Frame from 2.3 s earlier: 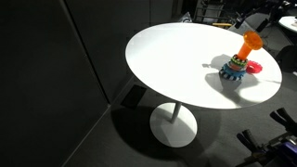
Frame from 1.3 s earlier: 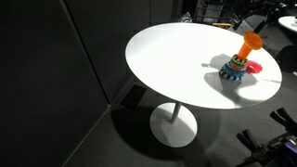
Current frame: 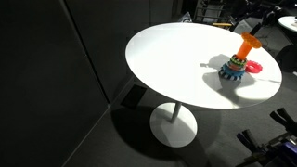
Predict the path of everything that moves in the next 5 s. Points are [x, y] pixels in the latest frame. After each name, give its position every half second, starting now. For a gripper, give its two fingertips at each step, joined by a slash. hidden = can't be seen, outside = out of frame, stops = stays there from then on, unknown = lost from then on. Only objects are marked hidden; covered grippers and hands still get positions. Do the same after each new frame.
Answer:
gripper: [251, 35]/[231, 32] [250, 35]/[230, 31] [251, 33]/[231, 29] [255, 32]/[235, 29] [259, 33]/[238, 29] [260, 35]/[239, 32] [259, 37]/[239, 33] [259, 37]/[239, 34] [258, 38]/[239, 35] [257, 41]/[238, 38] [255, 43]/[237, 40]

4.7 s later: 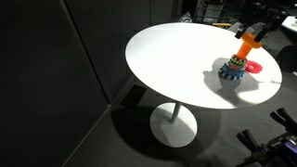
gripper: [256, 42]/[238, 39] [255, 43]/[237, 40] [255, 44]/[237, 41] [256, 41]/[238, 37] [256, 35]/[238, 31] [254, 32]/[237, 27] [251, 32]/[234, 28] [250, 34]/[233, 30] [249, 35]/[232, 31] [250, 33]/[232, 29] [250, 31]/[232, 26]

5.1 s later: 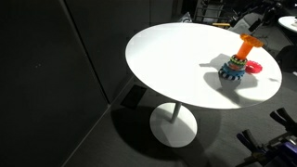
orange ring: [252, 40] [252, 40] [252, 40] [252, 40] [252, 40] [252, 40] [252, 40] [252, 40] [252, 40] [250, 42] [247, 47]
gripper: [250, 31]/[232, 27] [250, 33]/[233, 29] [251, 35]/[233, 31] [250, 36]/[232, 31] [249, 37]/[232, 32] [249, 39]/[231, 34] [249, 38]/[231, 34] [249, 36]/[232, 32] [249, 35]/[231, 30] stops

